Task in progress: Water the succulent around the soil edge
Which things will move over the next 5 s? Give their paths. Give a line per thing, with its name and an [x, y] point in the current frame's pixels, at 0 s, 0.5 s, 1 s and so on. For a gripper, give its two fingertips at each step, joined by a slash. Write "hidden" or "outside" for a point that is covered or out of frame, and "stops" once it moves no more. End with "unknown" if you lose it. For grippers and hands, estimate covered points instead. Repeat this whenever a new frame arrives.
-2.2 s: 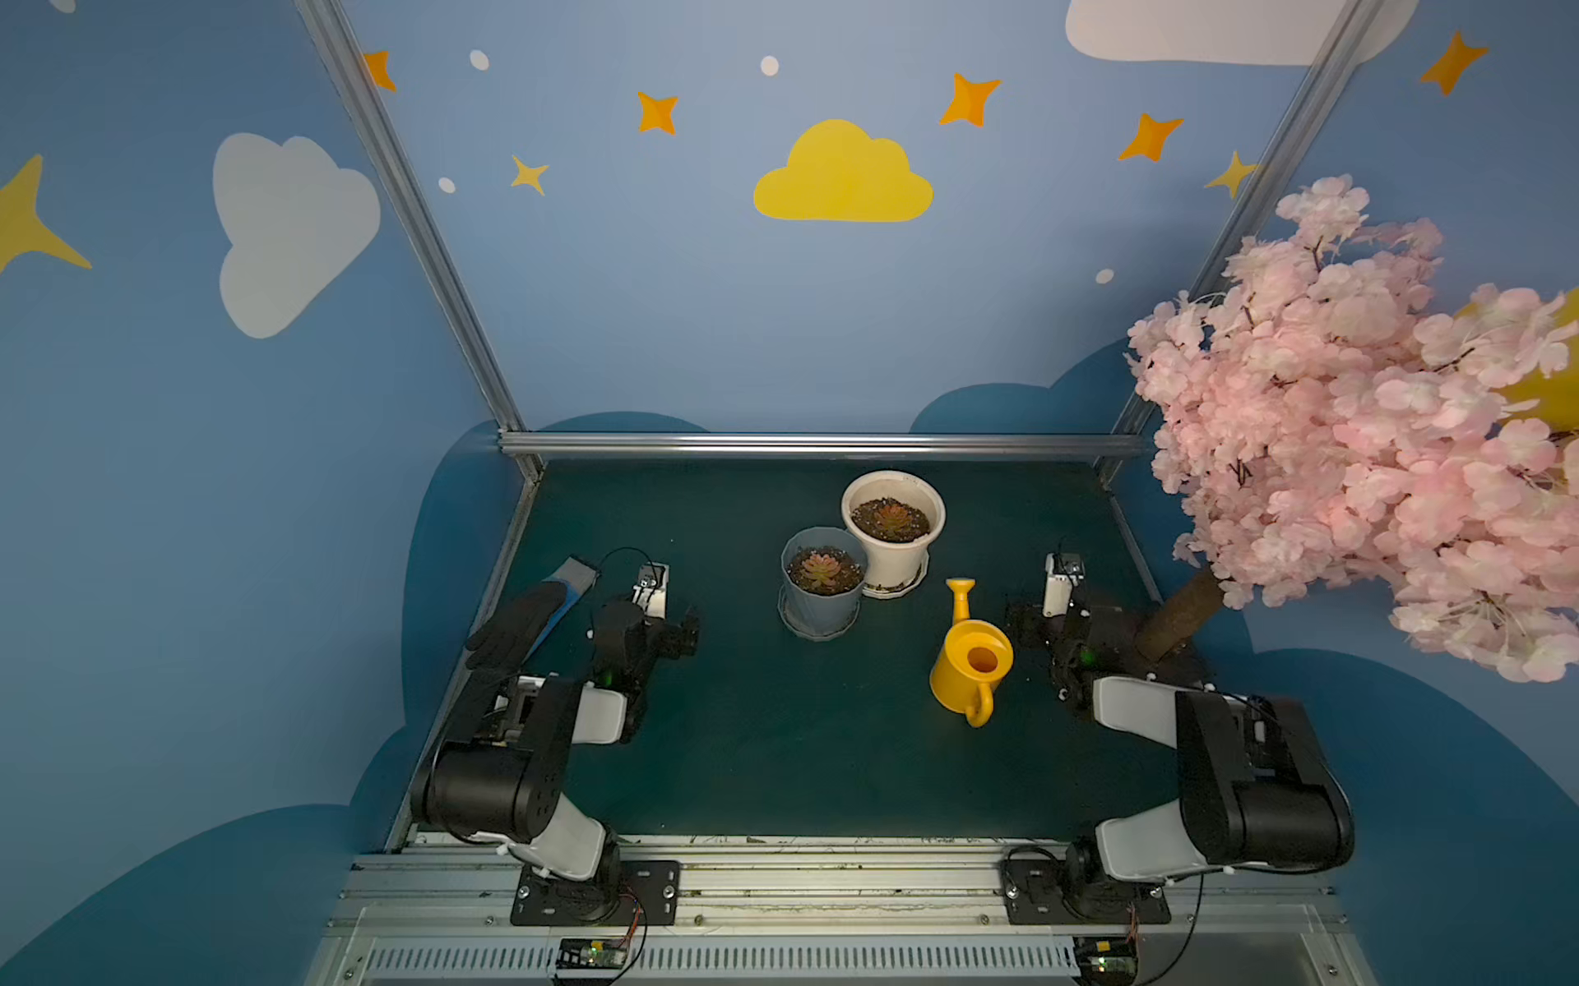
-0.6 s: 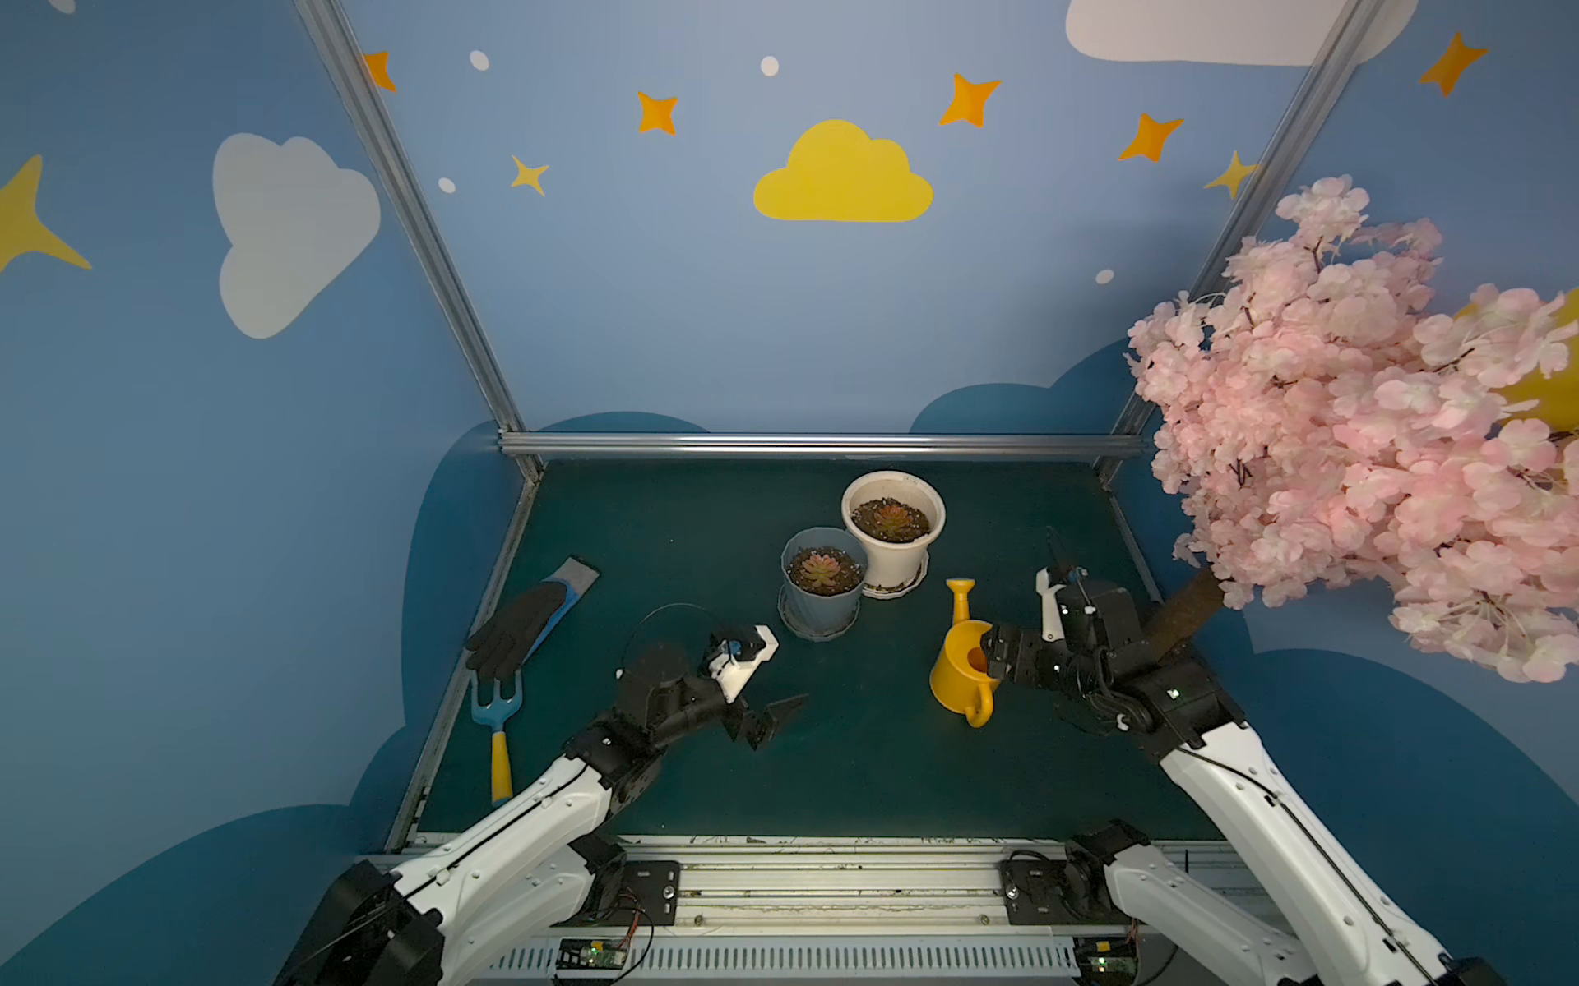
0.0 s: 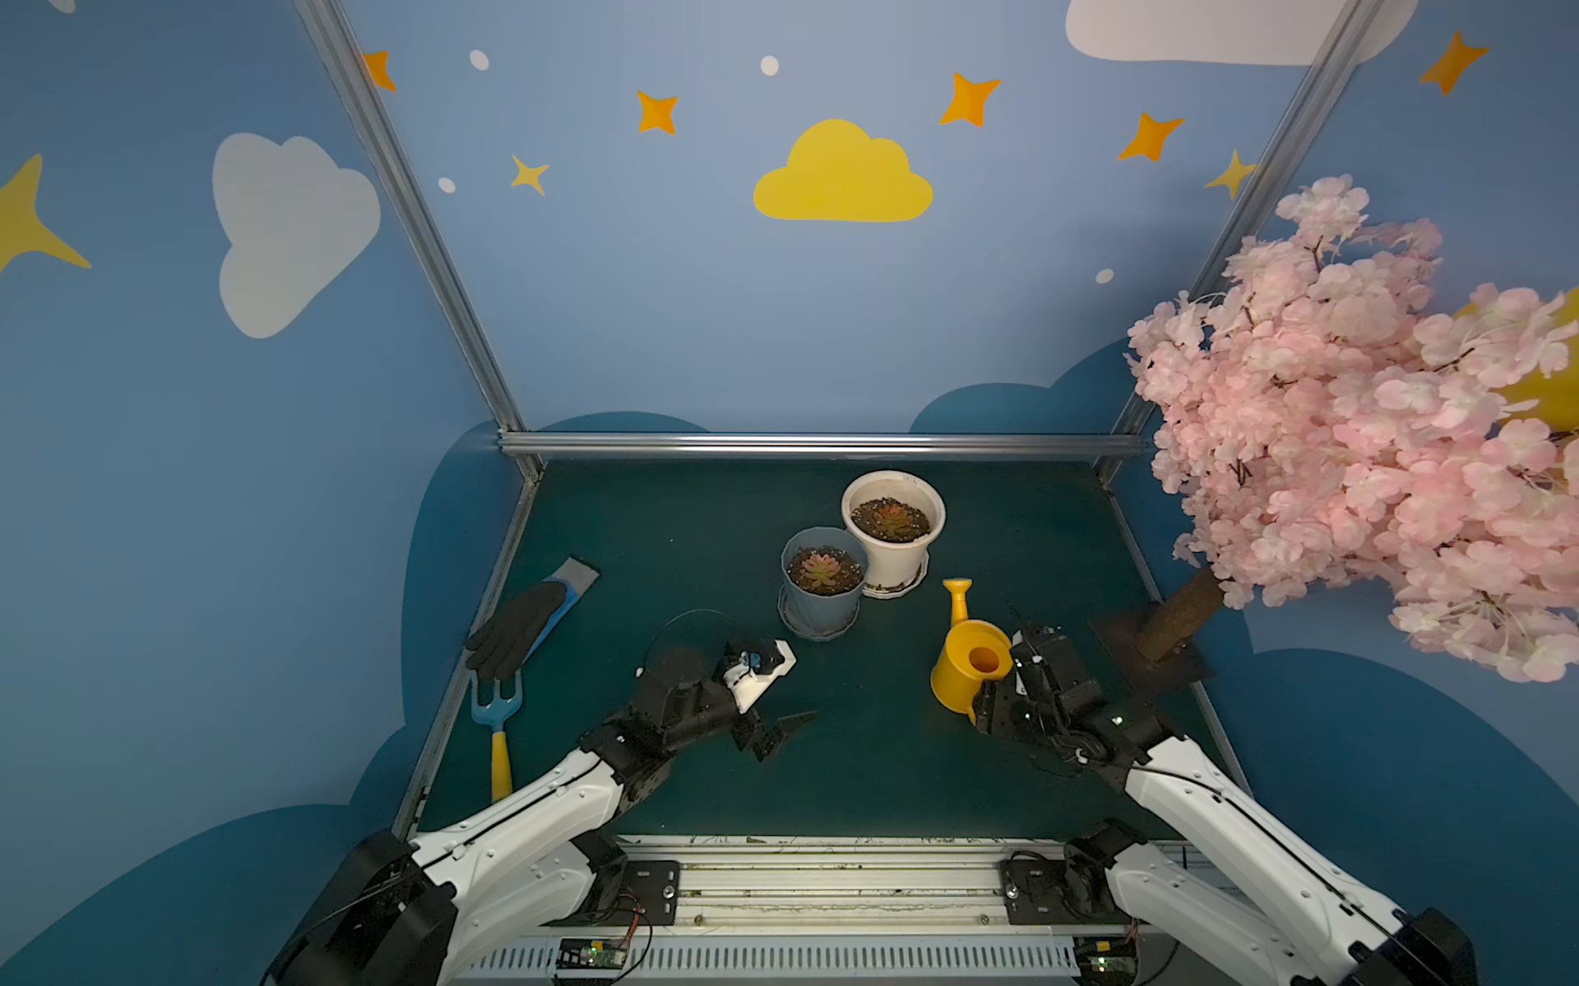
yellow watering can: [970, 661] [970, 661] [974, 655] [980, 596] [982, 578] [982, 573] [981, 567] [978, 556] [971, 541] [966, 535] [962, 528]
left gripper: [817, 712]/[770, 658] [817, 712]/[770, 658] [817, 710]/[770, 656] [815, 706]/[768, 652] [811, 699]/[763, 645] [807, 691]/[759, 639] [804, 681]/[754, 630] [804, 662]/[753, 613] [804, 656]/[752, 607] [801, 647]/[749, 600] [798, 639]/[745, 594]
right gripper: [972, 717]/[992, 690] [972, 713]/[992, 699] [970, 703]/[984, 698] [980, 647]/[992, 644] [985, 616]/[997, 611] [989, 594]/[1001, 587] [991, 574]/[1003, 564] [985, 559]/[997, 549] [976, 544]/[988, 534] [972, 537]/[984, 527] [968, 531]/[980, 521]

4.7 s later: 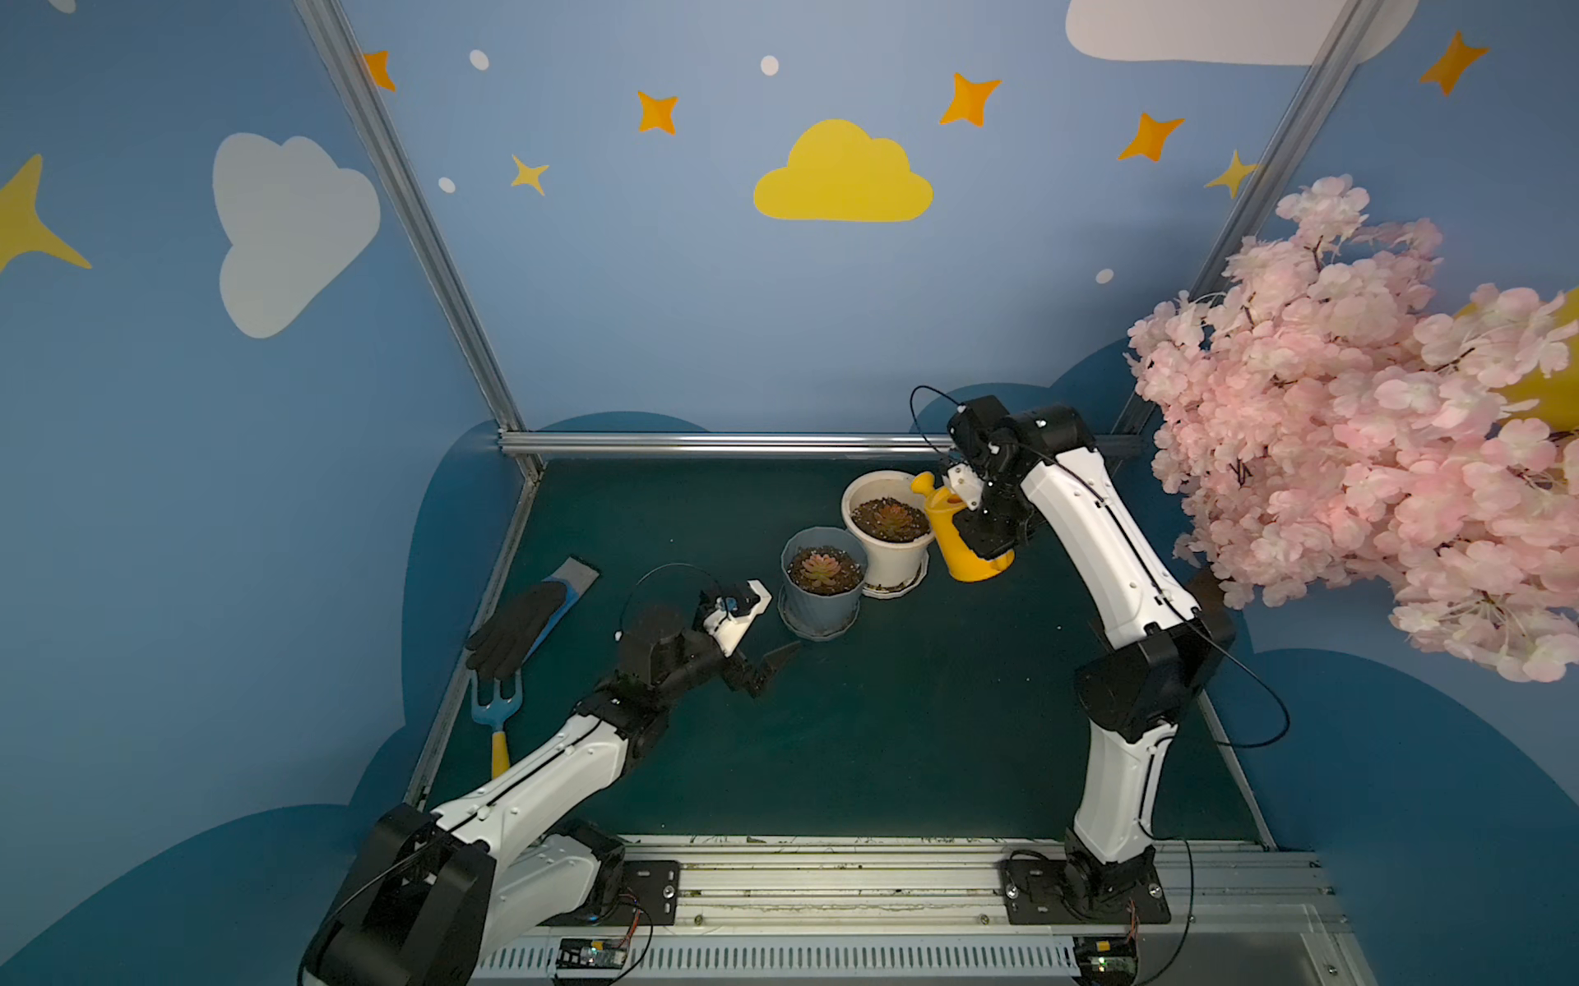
yellow watering can: [965, 530] [960, 528] [947, 528] [936, 527] [928, 527] [922, 530] [922, 536] [925, 543] [931, 549] [936, 556] [941, 560]
right gripper: [972, 532]/[984, 523] [965, 530]/[977, 520] [955, 529]/[967, 519] [946, 528]/[958, 518] [940, 529]/[952, 519] [935, 533]/[947, 523] [933, 539]/[945, 529] [935, 548]/[947, 538] [941, 556]/[953, 546] [944, 564]/[956, 554] [949, 568]/[962, 559]

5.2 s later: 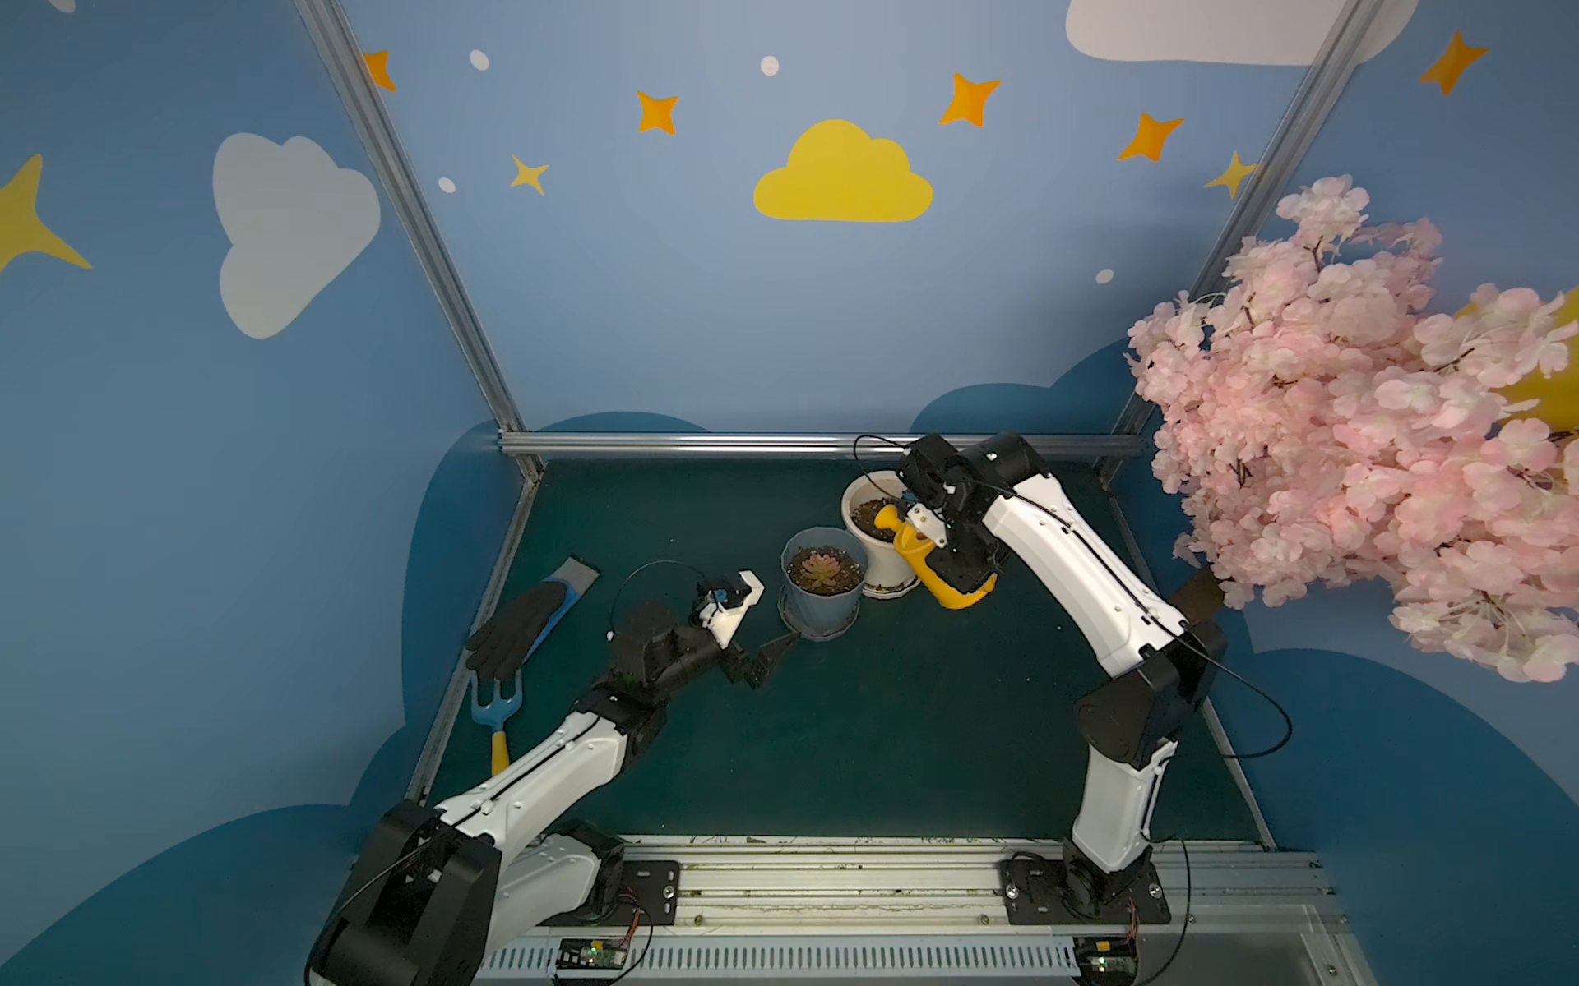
yellow watering can: [943, 560] [952, 561] [959, 562] [966, 559] [973, 554] [976, 550] [976, 548] [975, 545] [970, 540] [965, 535] [960, 530]
right gripper: [952, 569]/[965, 560] [961, 575]/[974, 565] [969, 579]/[981, 569] [976, 579]/[988, 569] [983, 576]/[995, 567] [986, 575]/[998, 565] [985, 572]/[997, 563] [982, 569]/[994, 560] [977, 564]/[989, 555] stops

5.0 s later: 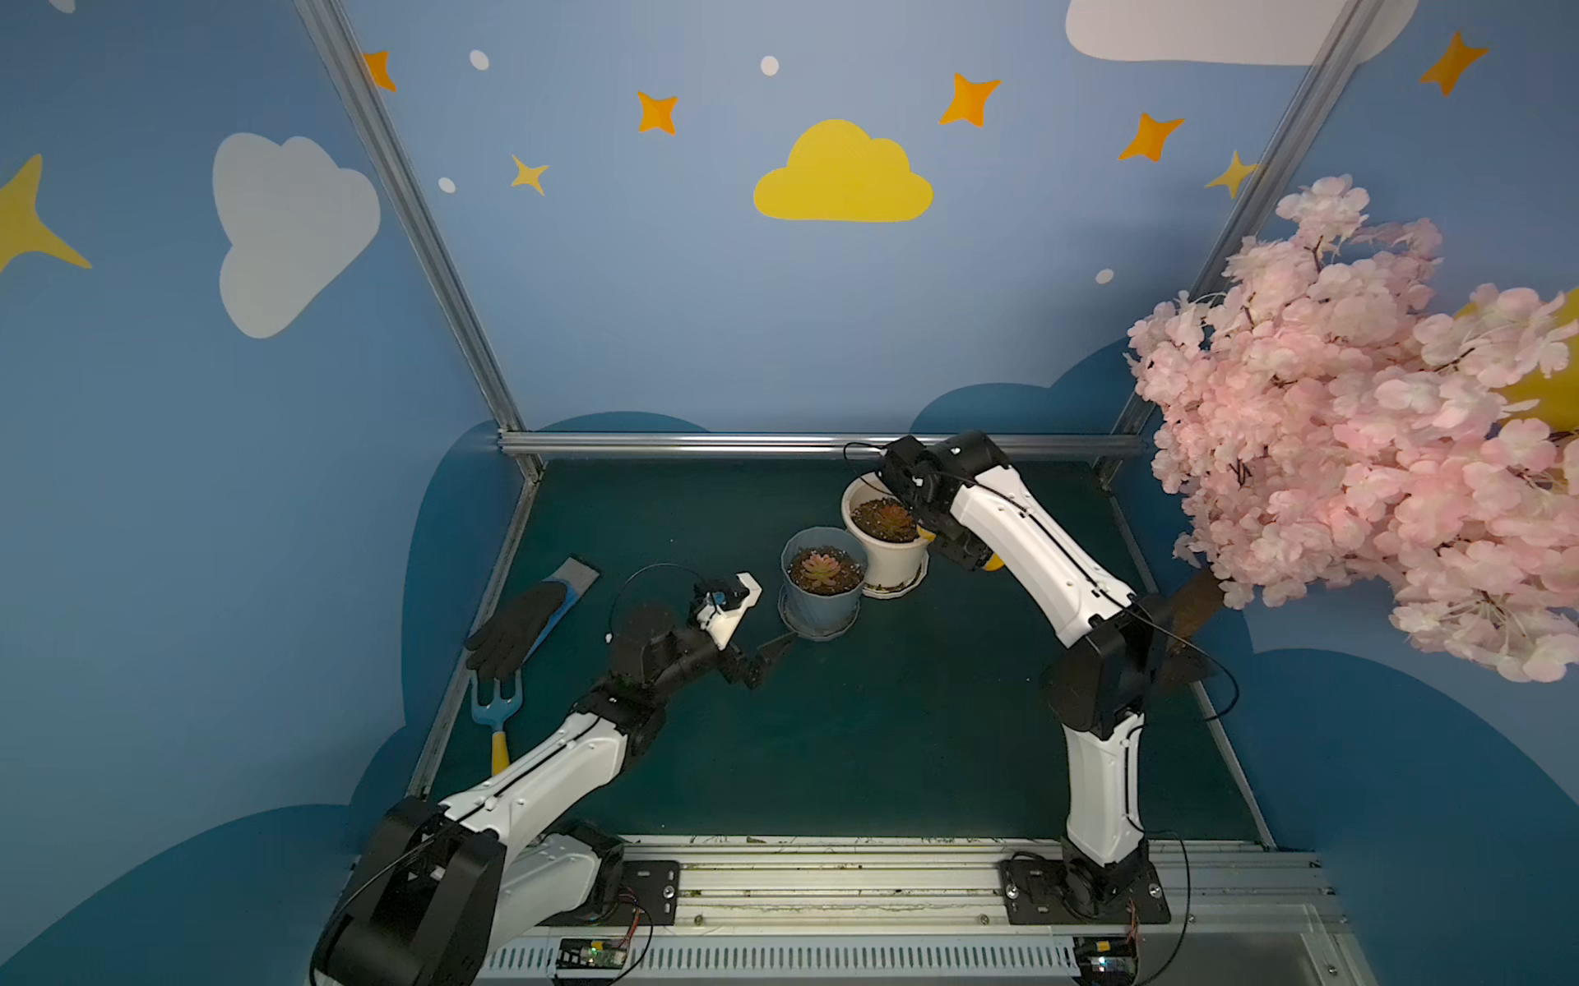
right gripper: [967, 557]/[979, 547] [960, 553]/[973, 543] [956, 549]/[968, 539] [951, 547]/[963, 537] [943, 547]/[956, 537] [937, 548]/[949, 538] [932, 550]/[944, 540] [927, 554]/[939, 544] [923, 561]/[935, 551] stops

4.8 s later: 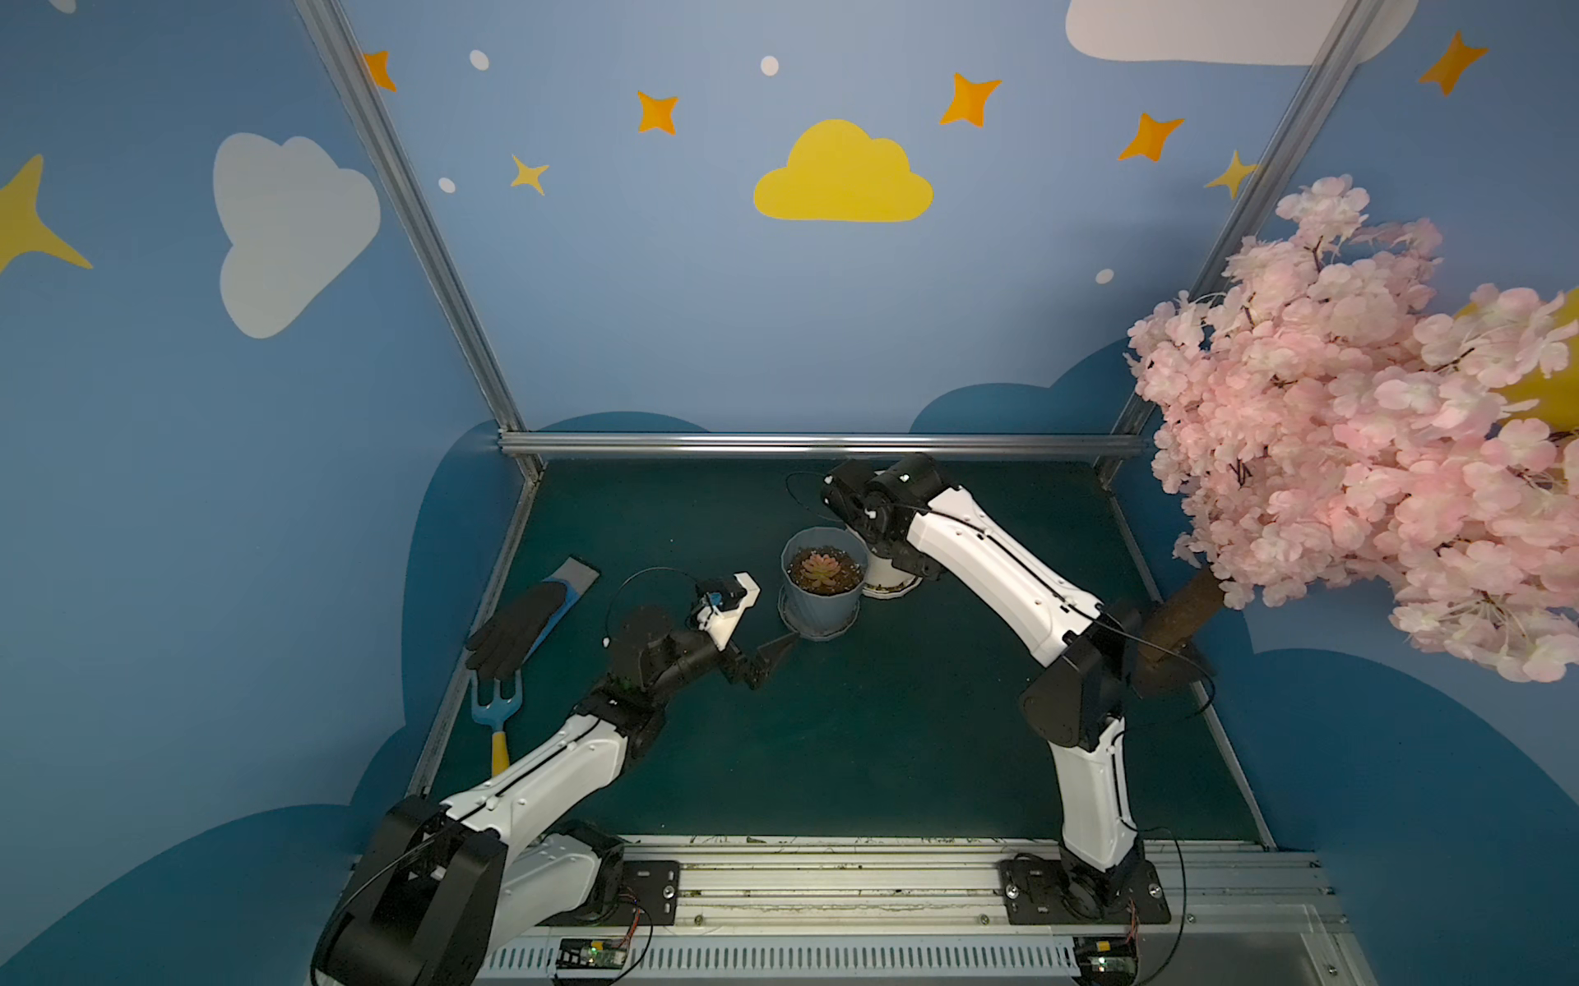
right gripper: [925, 569]/[938, 560] [929, 575]/[941, 565] [934, 578]/[946, 568] [941, 582]/[953, 572] [947, 583]/[959, 574] [952, 586]/[964, 576] [958, 589]/[971, 579] [966, 591]/[978, 581] [973, 591]/[985, 581] stops

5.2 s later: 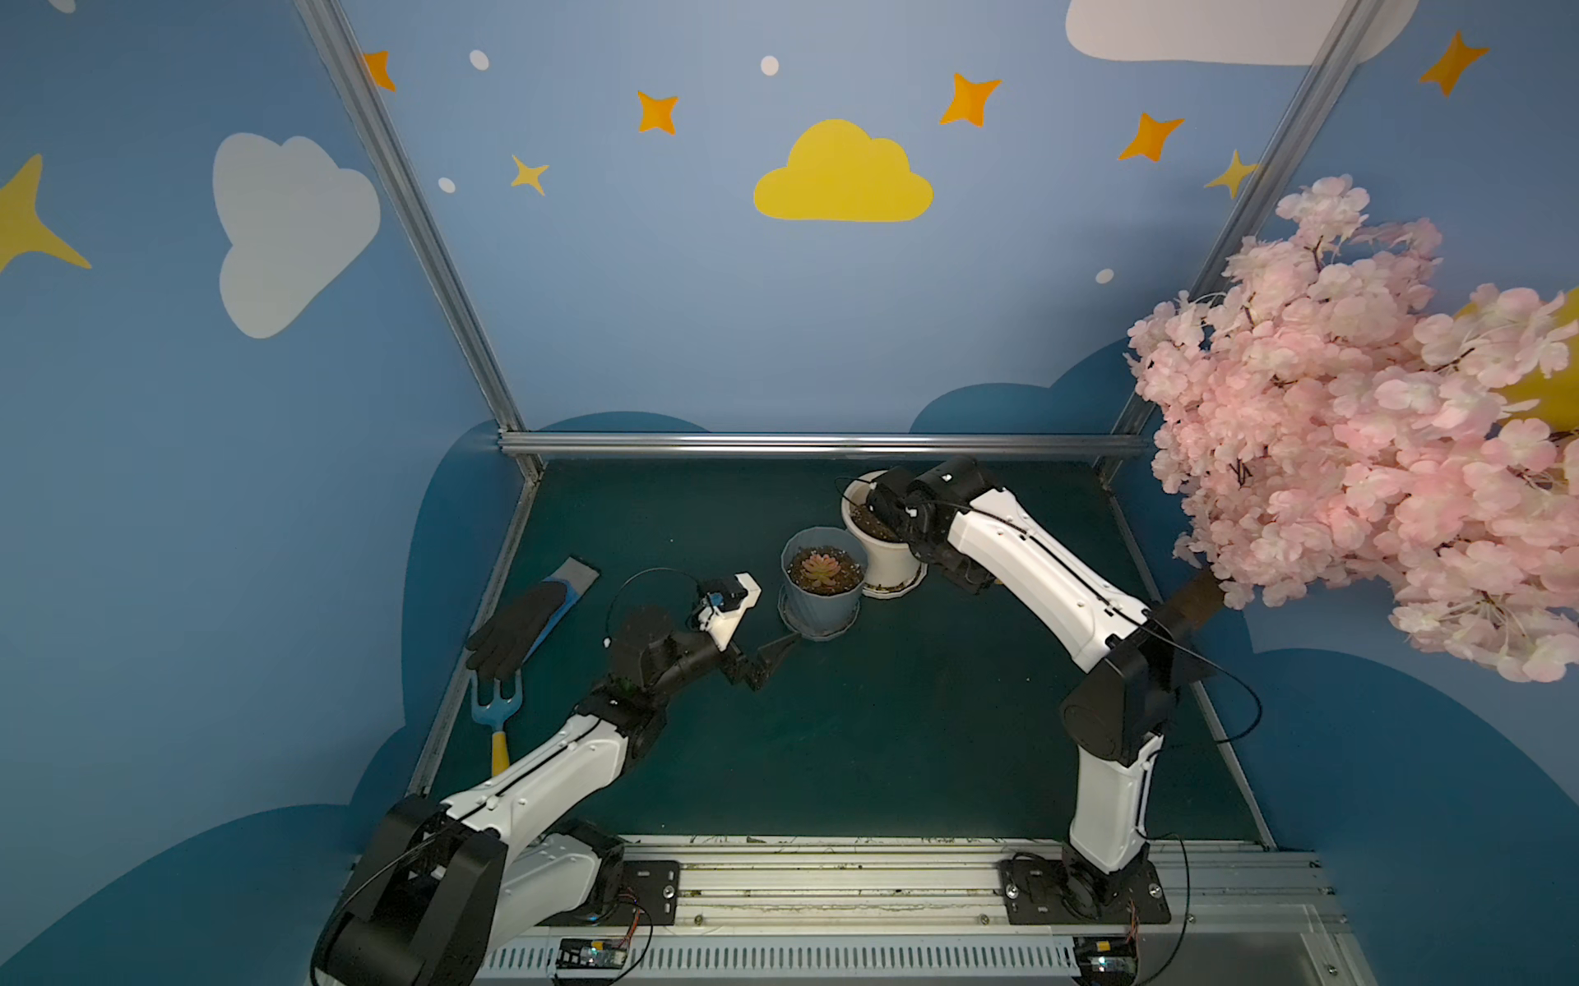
yellow watering can: hidden hidden hidden hidden [977, 535] [974, 525] [961, 536] [952, 577] [932, 627] [906, 639] [898, 643]
left gripper: [799, 634]/[743, 589] [797, 634]/[740, 589] [797, 634]/[740, 589] [797, 634]/[740, 589] [797, 634]/[740, 589] [798, 634]/[741, 589] [801, 636]/[745, 593] [804, 643]/[750, 601] [803, 662]/[748, 620] [808, 668]/[752, 625] [812, 675]/[757, 631]
right gripper: [975, 579]/[987, 569] [972, 572]/[984, 562] [965, 564]/[977, 554] [967, 560]/[979, 550] [979, 562]/[992, 552] [980, 570]/[992, 563] [964, 590]/[976, 586] [950, 629]/[962, 626] [916, 677]/[928, 677] [886, 683]/[899, 683] [878, 683]/[891, 683]

